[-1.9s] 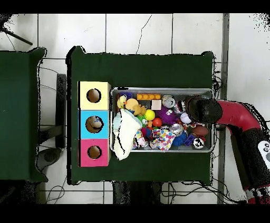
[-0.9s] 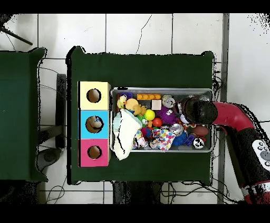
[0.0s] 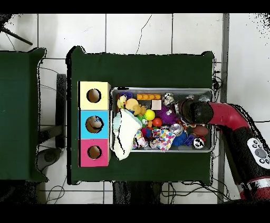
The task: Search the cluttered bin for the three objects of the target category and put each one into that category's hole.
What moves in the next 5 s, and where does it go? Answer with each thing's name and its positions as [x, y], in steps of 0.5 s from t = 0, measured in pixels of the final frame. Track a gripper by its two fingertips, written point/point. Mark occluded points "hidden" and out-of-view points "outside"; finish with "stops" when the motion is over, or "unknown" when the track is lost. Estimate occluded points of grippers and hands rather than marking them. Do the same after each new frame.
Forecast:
gripper: [174, 105]/[181, 102] [178, 102]/[178, 102] [178, 102]/[178, 102] [182, 102]/[182, 102] [185, 97]/[185, 97] [182, 101]/[182, 101] [184, 109]/[184, 109] [189, 112]/[189, 112] [183, 110]/[183, 110] [176, 114]/[176, 114] [178, 116]/[178, 116]

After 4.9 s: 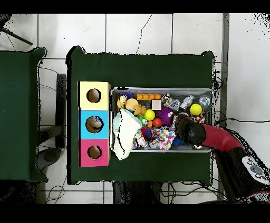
crushed silver can: [167, 99] [167, 99] [167, 99] [167, 99] [167, 99] [167, 99] [167, 99] [167, 99] [170, 99] [172, 99] [174, 99]
gripper: [177, 116]/[177, 116] [178, 116]/[179, 116] [176, 113]/[183, 115] [176, 115]/[183, 117] [173, 115]/[180, 118] [172, 115]/[179, 118] [171, 114]/[178, 117] [169, 108]/[176, 110] [169, 106]/[176, 109] [170, 106]/[177, 109] [170, 101]/[177, 103]

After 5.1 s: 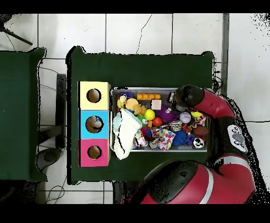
crushed silver can: [174, 98] [178, 99] [179, 99] [181, 98] stops
gripper: [170, 101]/[177, 103] [176, 103]/[176, 103] [177, 104]/[177, 104] [177, 103]/[177, 103] [178, 103]/[178, 103] [176, 105]/[176, 105] [173, 106]/[173, 106] [178, 105]/[178, 105] [180, 103]/[188, 105] stops

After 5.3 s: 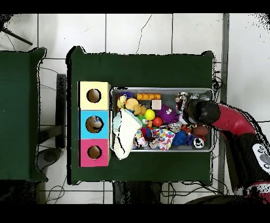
crushed silver can: [182, 98] [182, 98] [182, 98] [182, 98] [182, 98] [181, 99] [181, 99] [181, 99] [179, 100] [172, 100] [171, 100]
white baseball: [184, 119] [184, 119] [184, 119] [184, 119] [184, 120] hidden hidden hidden hidden [187, 124] [188, 123]
gripper: [181, 104]/[188, 106] [181, 104]/[189, 105] [181, 103]/[189, 105] [181, 103]/[188, 105] [180, 102]/[187, 104] [176, 105]/[176, 105] [176, 104]/[176, 104] [177, 104]/[177, 104] [179, 108]/[179, 108] [185, 122]/[185, 122] [186, 128]/[186, 128]

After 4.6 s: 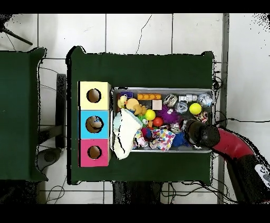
gripper: [186, 124]/[186, 124] [185, 131]/[185, 131] [182, 132]/[184, 132] [179, 132]/[187, 133] [180, 135]/[188, 136] [180, 142]/[188, 144] [176, 141]/[184, 142] [173, 135]/[181, 136] [176, 130]/[184, 132] [185, 119]/[193, 120] [188, 112]/[196, 113]

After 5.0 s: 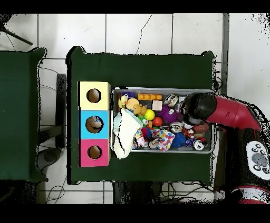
gripper: [188, 112]/[196, 113] [185, 107]/[193, 108] [179, 107]/[187, 108] [175, 108]/[183, 109] [174, 106]/[182, 108] [176, 104]/[184, 105] [180, 99]/[188, 100] [182, 100]/[190, 101] [183, 100]/[191, 102] [178, 106]/[186, 107] [177, 107]/[185, 109]

